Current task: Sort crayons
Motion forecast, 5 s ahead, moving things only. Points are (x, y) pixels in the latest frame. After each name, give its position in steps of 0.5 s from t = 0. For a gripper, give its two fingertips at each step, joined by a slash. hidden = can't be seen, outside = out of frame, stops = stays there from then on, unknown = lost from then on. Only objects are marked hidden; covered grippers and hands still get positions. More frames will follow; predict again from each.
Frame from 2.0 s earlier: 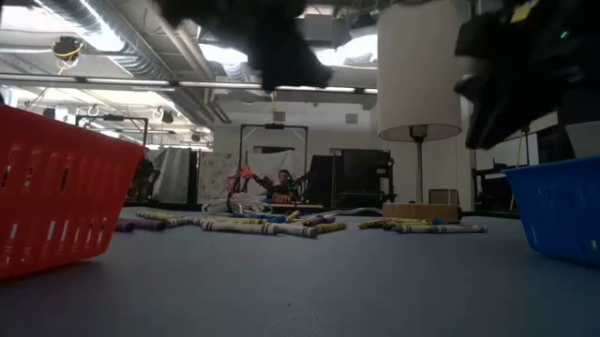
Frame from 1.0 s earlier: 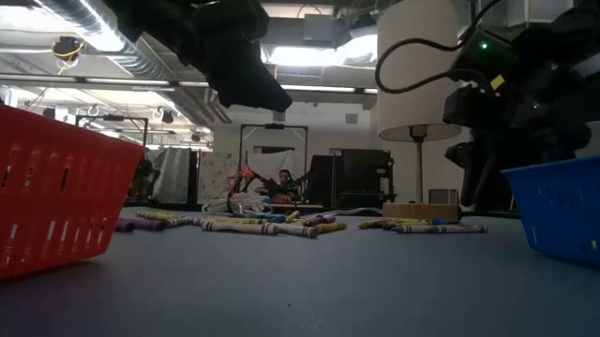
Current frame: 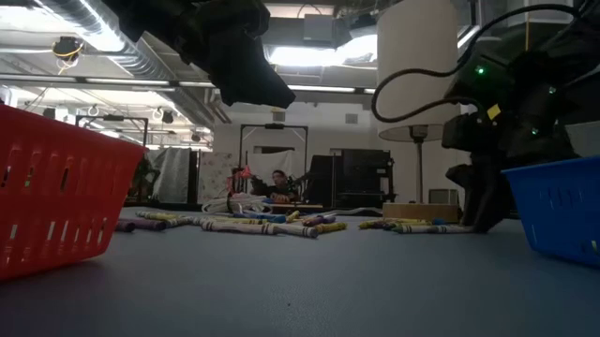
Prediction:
gray crayon: (459, 228) (459, 228) (467, 222) (481, 203) (519, 132) (542, 90) hidden hidden hidden hidden hidden
green crayon: (418, 228) (418, 228) (411, 227) (405, 226) stops
robot's left gripper: (290, 106)/(292, 99) (290, 106)/(292, 100) (290, 106)/(292, 100) (290, 106)/(292, 100) (287, 110)/(289, 104) (286, 111)/(289, 105) (286, 111)/(289, 105) (286, 111)/(288, 106) (252, 146)/(251, 143) (202, 175)/(197, 174) (147, 215)/(134, 214)
robot's right gripper: (479, 234)/(468, 233) (480, 235)/(469, 234) (478, 235)/(477, 235) (488, 197)/(486, 198) (522, 111)/(520, 113) outside outside outside outside outside outside

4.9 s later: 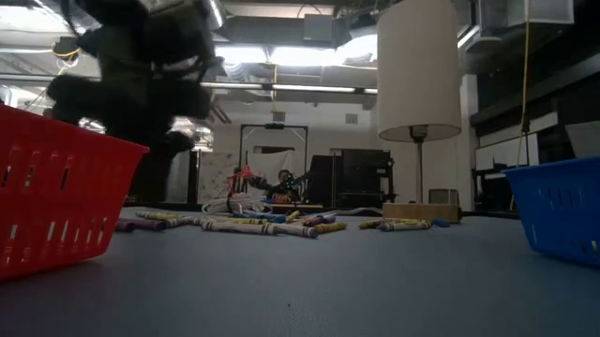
purple crayon: (141, 224) (145, 224) (138, 227) (129, 231) (117, 234) (110, 236) (110, 236) (110, 236) (119, 233) (131, 230) (141, 228)
robot's left gripper: (157, 205)/(145, 204) (133, 228)/(120, 228) (155, 205)/(144, 201) (86, 213)/(61, 210) (47, 208)/(11, 203) (3, 205)/outside outside outside outside (7, 238)/(6, 238) (90, 199)/(90, 199)
robot's right gripper: outside outside (554, 53)/(543, 64) (519, 55)/(508, 67) (522, 53)/(510, 65) stops

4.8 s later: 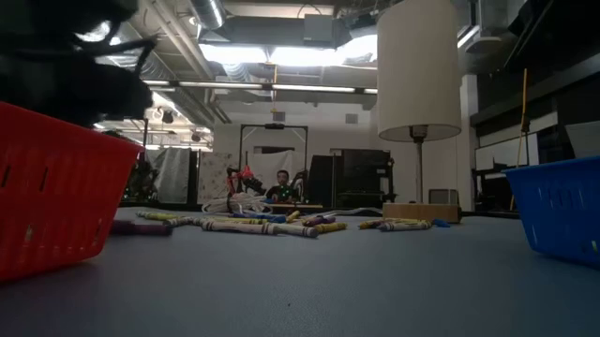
purple crayon: (138, 228) (145, 227) (152, 225) (157, 224) (157, 224) (157, 224) (157, 224) (155, 224) (154, 224) (141, 142) (129, 60)
robot's left gripper: (61, 224)/(60, 224) (105, 123)/(105, 122) outside (25, 78)/outside (180, 123)/(172, 114) (167, 174)/(160, 173) (154, 217)/(144, 218) (145, 231)/(138, 232) (140, 228)/(140, 228) (196, 147)/(196, 147) (144, 61)/(144, 60)
robot's right gripper: (524, 53)/(511, 66) (524, 54)/(512, 66) (524, 54)/(512, 66) (524, 53)/(511, 65) (508, 53)/(498, 63) (505, 52)/(496, 63) (505, 52)/(496, 62) (500, 52)/(492, 61) (452, 45)/(445, 51) (403, 53)/(395, 58) (365, 116)/(356, 114)

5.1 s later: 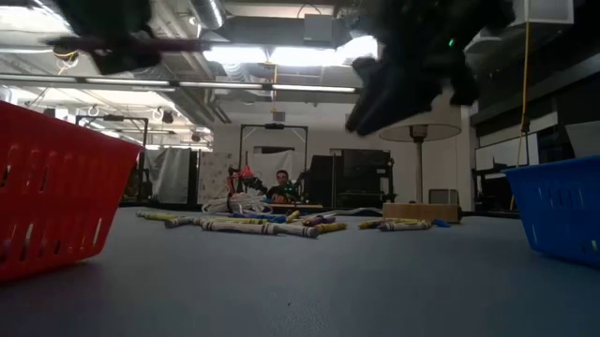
purple crayon: (127, 44) (56, 17) hidden hidden hidden hidden hidden hidden hidden hidden hidden
yellow crayon: (327, 227) (327, 227) (327, 227) (329, 227) (330, 227) (331, 227) (332, 227) (300, 195) (260, 146) (256, 139) (256, 139)
robot's left gripper: (115, 49)/(115, 47) outside outside (44, 68)/(25, 36) (65, 71)/(49, 42) (145, 73)/(140, 56) (208, 94)/(207, 88) (234, 115)/(234, 113) (243, 121)/(243, 121) (243, 130)/(244, 128) (242, 135)/(242, 134)
robot's right gripper: (356, 132)/(347, 128) (337, 198)/(327, 189) (328, 199)/(318, 192) (329, 219)/(319, 213) (343, 230)/(331, 226) (339, 229)/(336, 228) (334, 226)/(332, 226) (295, 190)/(294, 191) (265, 144)/(264, 145) (260, 135)/(259, 135) (260, 135)/(259, 135)

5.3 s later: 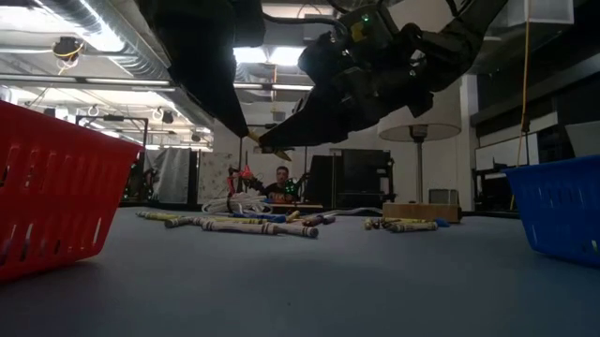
robot's left gripper: (243, 135)/(243, 135) (241, 135)/(241, 134) (232, 134)/(232, 134) (65, 67)/(64, 64) outside outside outside outside (124, 110)/(122, 105) (163, 122)/(160, 121) (174, 125)/(171, 125)
robot's right gripper: (260, 135)/(259, 136) (261, 136)/(260, 137) (264, 139)/(261, 141) (271, 152)/(267, 155) (270, 152)/(266, 155) (270, 152)/(266, 155) (270, 152)/(266, 155) (270, 153)/(266, 155) (277, 161)/(273, 167) (277, 167)/(280, 170) (283, 191)/(290, 193)

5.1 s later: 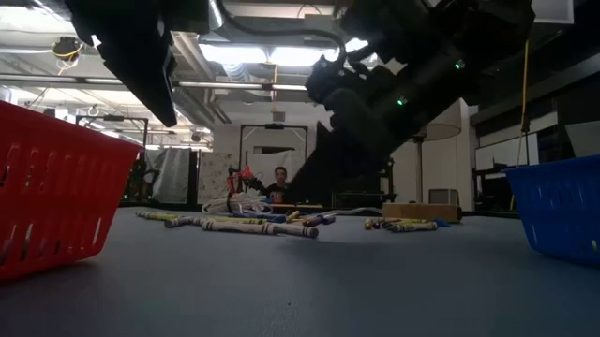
gray crayon: (291, 229) (292, 230) (292, 230) (294, 220) (296, 209) (320, 170) (402, 133) (497, 97) hidden hidden hidden
pale-wrapped crayon: (240, 227) (243, 227) (245, 227) (249, 227) stops
robot's left gripper: (174, 125)/(171, 125) (176, 124)/(174, 124) (177, 124)/(175, 123) (177, 124)/(175, 123) (177, 124)/(175, 123) (189, 119)/(188, 117) (198, 114)/(196, 113) (215, 106)/(214, 103) stops
robot's right gripper: (282, 194)/(289, 196) (286, 232)/(294, 230) (295, 238)/(302, 233) (298, 236)/(302, 234) (300, 209)/(302, 209) (326, 163)/(326, 164) (409, 119)/(408, 120) (519, 83)/(516, 86) outside outside outside

